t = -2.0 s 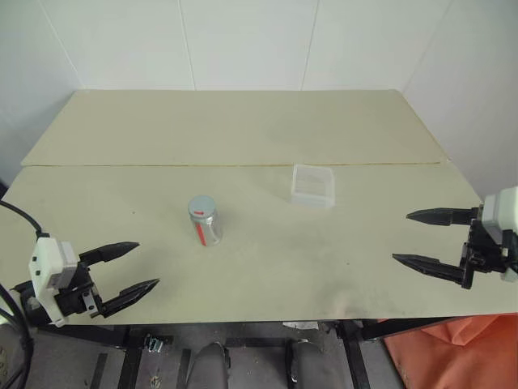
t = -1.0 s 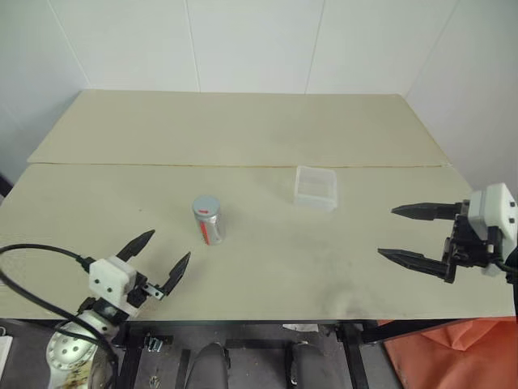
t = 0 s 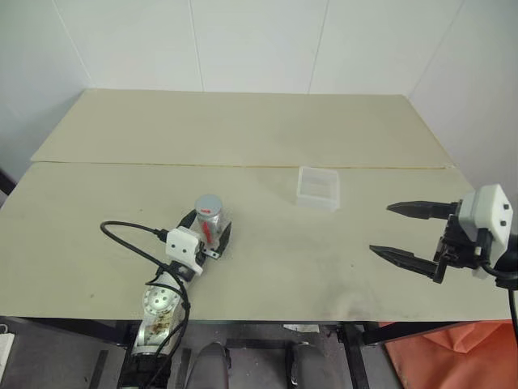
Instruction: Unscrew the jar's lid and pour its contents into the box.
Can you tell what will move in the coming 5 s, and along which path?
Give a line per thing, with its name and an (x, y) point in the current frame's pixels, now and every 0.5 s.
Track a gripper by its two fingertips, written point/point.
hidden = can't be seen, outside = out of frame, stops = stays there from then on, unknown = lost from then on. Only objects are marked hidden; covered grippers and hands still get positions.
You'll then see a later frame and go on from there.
silver jar with red stripe: (211, 224) (215, 224) (229, 207) (247, 211) (255, 219) (257, 220) (257, 224) (258, 229) stops
gray lid with red arrow: (208, 207) (214, 208) (223, 189) (246, 193) (254, 202) (256, 204) (257, 207) stops
left gripper: (198, 208)/(231, 221) (204, 213)/(228, 216) (220, 200)/(245, 201) (240, 203)/(262, 215) (245, 210)/(270, 225) (247, 212)/(271, 227) (248, 215)/(272, 231) stops
right gripper: (386, 207)/(369, 246) (387, 209)/(369, 247) (333, 175)/(304, 203) (271, 173)/(240, 199) (265, 179)/(235, 204) (256, 186)/(227, 213) (256, 189)/(236, 209) (256, 194)/(249, 224) (255, 196)/(262, 232) (262, 188)/(269, 231) (262, 174)/(235, 211)

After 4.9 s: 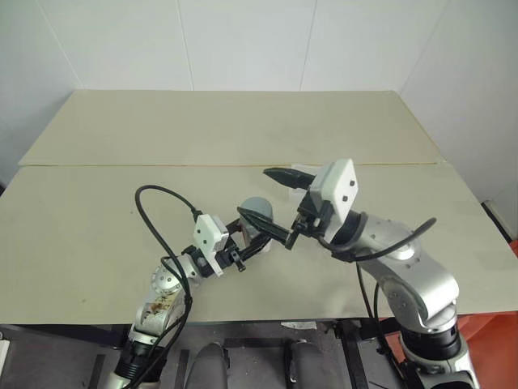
silver jar with red stripe: (257, 229) (258, 228) (258, 228) (261, 233) (264, 238) (262, 238) (263, 236) stops
gray lid with red arrow: (257, 211) (257, 211) (257, 211) (261, 217) (264, 221) (261, 222) (263, 220) (264, 219) stops
left gripper: (248, 218)/(274, 233) (250, 217)/(275, 232) (250, 218)/(275, 232) (253, 223)/(278, 238) (257, 227)/(283, 243) (255, 226)/(281, 242) (255, 224)/(281, 240) (256, 222)/(281, 238) stops
right gripper: (263, 171)/(236, 208) (256, 186)/(228, 220) (255, 191)/(232, 216) (254, 198)/(240, 224) (244, 210)/(253, 238) (242, 199)/(260, 236) (263, 175)/(259, 219) (263, 186)/(243, 226) (258, 190)/(236, 227) (270, 193)/(247, 228) (279, 193)/(257, 231)

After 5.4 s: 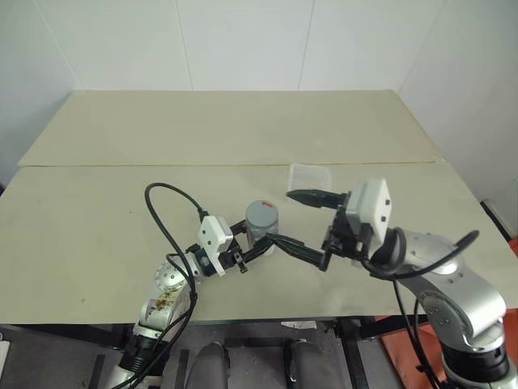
gray lid with red arrow: (261, 216) (265, 215) (265, 215) (264, 215) (264, 216) (264, 216) (265, 216) (265, 216) (265, 216) (265, 216) (275, 188)
right gripper: (286, 194)/(265, 234) (262, 184)/(239, 221) (273, 191)/(250, 225) (282, 196)/(261, 232) (283, 194)/(262, 234) (274, 195)/(255, 234) (273, 195)/(254, 233) (270, 196)/(252, 232) (267, 198)/(252, 229) (265, 199)/(251, 226) (275, 173)/(261, 190)

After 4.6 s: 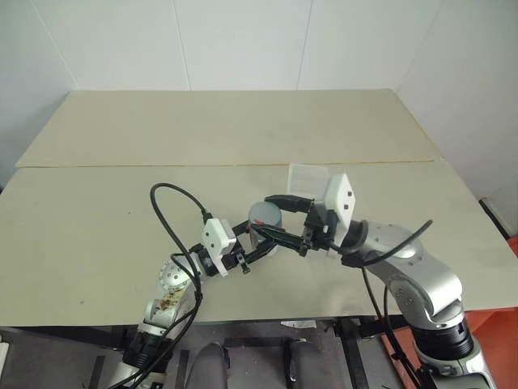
silver jar with red stripe: (265, 233) (266, 231) (256, 219) (250, 209) (269, 154) (303, 135) (301, 136) (278, 131) (257, 137) (246, 168) (246, 185)
gray lid with red arrow: (265, 216) (296, 199) (381, 246) (384, 254) (391, 259) (395, 261) (395, 261) (393, 259) (390, 257) (387, 256) (385, 255)
left gripper: (257, 220)/(282, 237) (257, 220)/(283, 237) (248, 209)/(272, 224) (242, 200)/(265, 212) (260, 148)/(276, 161) (299, 125)/(316, 128) (296, 128)/(314, 133) (269, 128)/(287, 134) (247, 134)/(268, 140) (237, 163)/(259, 168) (236, 181)/(259, 191)
right gripper: (264, 199)/(250, 225) (297, 185)/(281, 200) (386, 231)/(364, 239) (396, 221)/(365, 233) (381, 205)/(348, 221) (380, 202)/(345, 219) (387, 207)/(351, 222) (390, 211)/(353, 223) (383, 209)/(347, 222) (372, 209)/(338, 226) (369, 211)/(336, 228)

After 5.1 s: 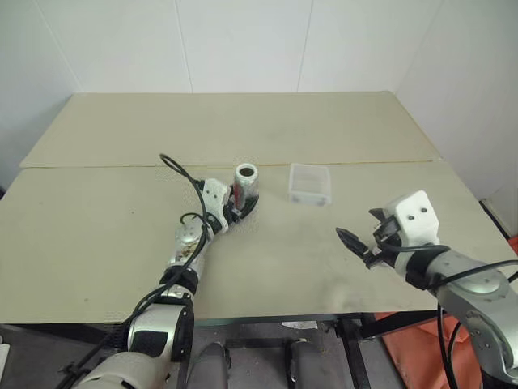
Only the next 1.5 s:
left gripper: (236, 184)/(259, 195) (228, 192)/(252, 207) (191, 201)/(211, 233) (158, 198)/(170, 243)
right gripper: (368, 211)/(336, 228) (368, 210)/(335, 228) (367, 207)/(341, 234) (388, 206)/(370, 244)

